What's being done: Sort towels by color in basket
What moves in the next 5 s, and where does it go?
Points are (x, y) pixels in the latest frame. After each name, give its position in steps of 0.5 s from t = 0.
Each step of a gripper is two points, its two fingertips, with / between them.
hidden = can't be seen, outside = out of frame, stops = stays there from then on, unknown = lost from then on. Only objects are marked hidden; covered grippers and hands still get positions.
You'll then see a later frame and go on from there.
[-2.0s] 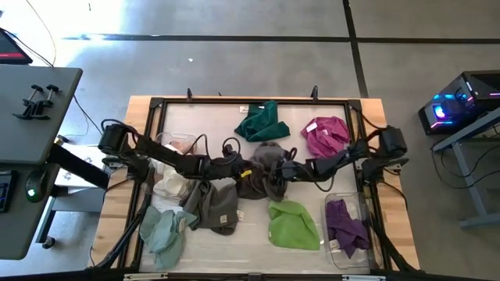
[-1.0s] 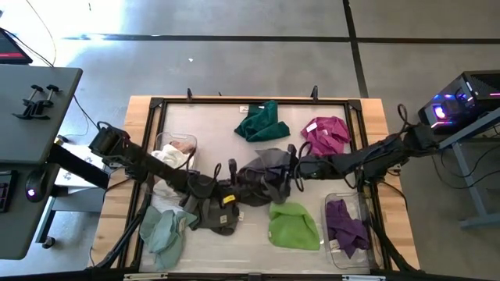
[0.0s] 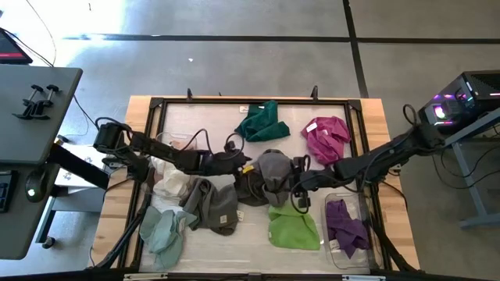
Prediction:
dark gray towel: (266, 178) (266, 178) (266, 177) (264, 177) (275, 178) (288, 180) (334, 222) stops
robot's left gripper: (252, 160)/(255, 169) (249, 167)/(251, 173) (259, 176)/(260, 181) (263, 175)/(264, 180) (233, 166)/(235, 171) (225, 158)/(228, 163) (225, 157)/(228, 162) (243, 167)/(244, 173) (249, 172)/(250, 179) stops
robot's right gripper: (283, 189)/(282, 180) (286, 191)/(281, 175) (273, 186)/(268, 172) (266, 181)/(266, 171) (268, 170)/(268, 168) (286, 171)/(287, 169) (345, 217)/(346, 215) (347, 222)/(349, 218) (338, 227)/(342, 216) (360, 217)/(367, 211) (351, 222)/(352, 221)

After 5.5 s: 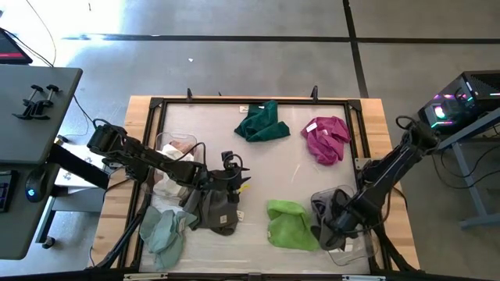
dark gray towel: (334, 223) (332, 223) (332, 221) (333, 218) (334, 217) (335, 217) (339, 218) (346, 222) stops
robot's right gripper: (348, 221)/(349, 220) (344, 220)/(349, 215) (316, 232)/(317, 225) (328, 218)/(331, 214) (329, 218)/(332, 214) (316, 226)/(318, 221) (326, 220)/(329, 216) (334, 222)/(338, 220) (337, 220)/(341, 217) (323, 182)/(328, 176) (319, 159)/(327, 149)

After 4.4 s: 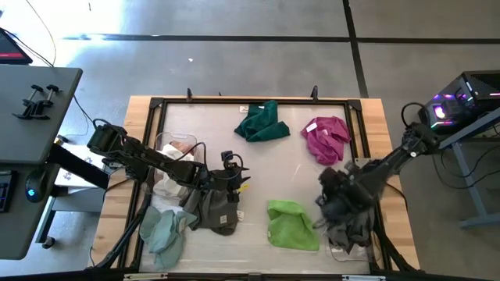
magenta towel: (326, 139) (326, 139) (325, 139) (317, 146) (292, 162) (277, 171) (276, 173) (275, 176) (274, 176) (273, 175) (272, 172)
robot's left gripper: (249, 170)/(250, 177) (250, 170)/(251, 177) (250, 170)/(251, 177) (250, 173)/(251, 179) (253, 183)/(253, 187) (267, 182)/(266, 190) (275, 172)/(275, 185) (273, 170)/(272, 183) (269, 176)/(268, 181) stops
robot's right gripper: (325, 185)/(330, 180) (319, 163)/(327, 153) (318, 144)/(328, 138) (316, 151)/(318, 149) (290, 171)/(290, 171) (277, 174)/(277, 173) (275, 178)/(275, 177) (272, 181)/(272, 180) (273, 187)/(273, 179) (280, 183)/(282, 174) (270, 179)/(273, 167)

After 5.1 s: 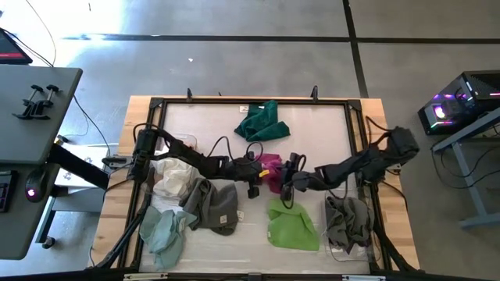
magenta towel: (271, 172) (268, 170) (274, 178) (299, 191) (340, 213) (346, 212) (347, 212) (346, 210) stops
robot's left gripper: (269, 177)/(269, 178) (253, 162)/(256, 171) (229, 152)/(234, 159) (223, 156)/(228, 163) (222, 154)/(228, 161) (228, 153)/(233, 161) stops
robot's right gripper: (270, 178)/(273, 168) (272, 178)/(272, 177) (277, 177)/(277, 176) (306, 186)/(307, 185) (360, 220)/(361, 220) (358, 218)/(360, 217) (348, 221)/(351, 220) (350, 218)/(359, 213) (340, 213)/(346, 209) (341, 211)/(342, 211) (339, 207)/(342, 206)

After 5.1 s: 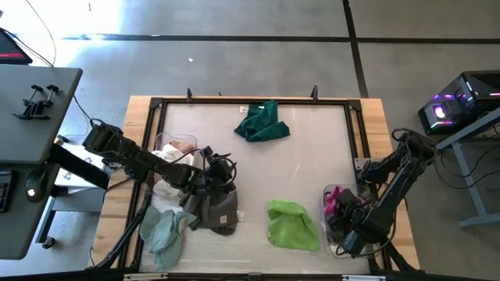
robot's left gripper: (231, 155)/(236, 162) (232, 155)/(236, 163) (235, 154)/(240, 162) (237, 154)/(241, 162) (237, 154)/(241, 162) (238, 155)/(242, 163) (238, 155)/(242, 163) (238, 156)/(242, 164) (246, 166)/(248, 175) (269, 199)/(266, 209) (294, 204)/(286, 218)
robot's right gripper: (338, 207)/(343, 204) (352, 218)/(356, 214) (366, 214)/(366, 214) (350, 220)/(350, 220) (345, 219)/(349, 215) (362, 210)/(362, 210) (353, 218)/(353, 218) (348, 213)/(348, 213) (347, 211)/(355, 204) (341, 207)/(349, 200) (340, 207)/(347, 199)

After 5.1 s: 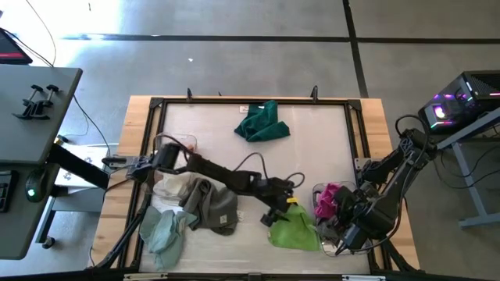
lime green towel: (293, 227) (289, 225) (280, 222) (246, 199) (213, 179) (190, 168) (181, 166) (176, 166) stops
robot's left gripper: (297, 206)/(289, 220) (289, 208)/(287, 214) (274, 208)/(274, 208) (243, 187)/(243, 187) (188, 167)/(188, 167) (175, 163)/(175, 163) (166, 157)/(166, 157) (162, 160)/(164, 161) (157, 166)/(168, 172) (171, 160)/(175, 162) (180, 169)/(180, 169)
robot's right gripper: (340, 207)/(347, 199) (342, 212)/(349, 204) (311, 217)/(314, 206) (271, 219)/(271, 207) (263, 203)/(263, 191) (263, 204)/(263, 193) stops

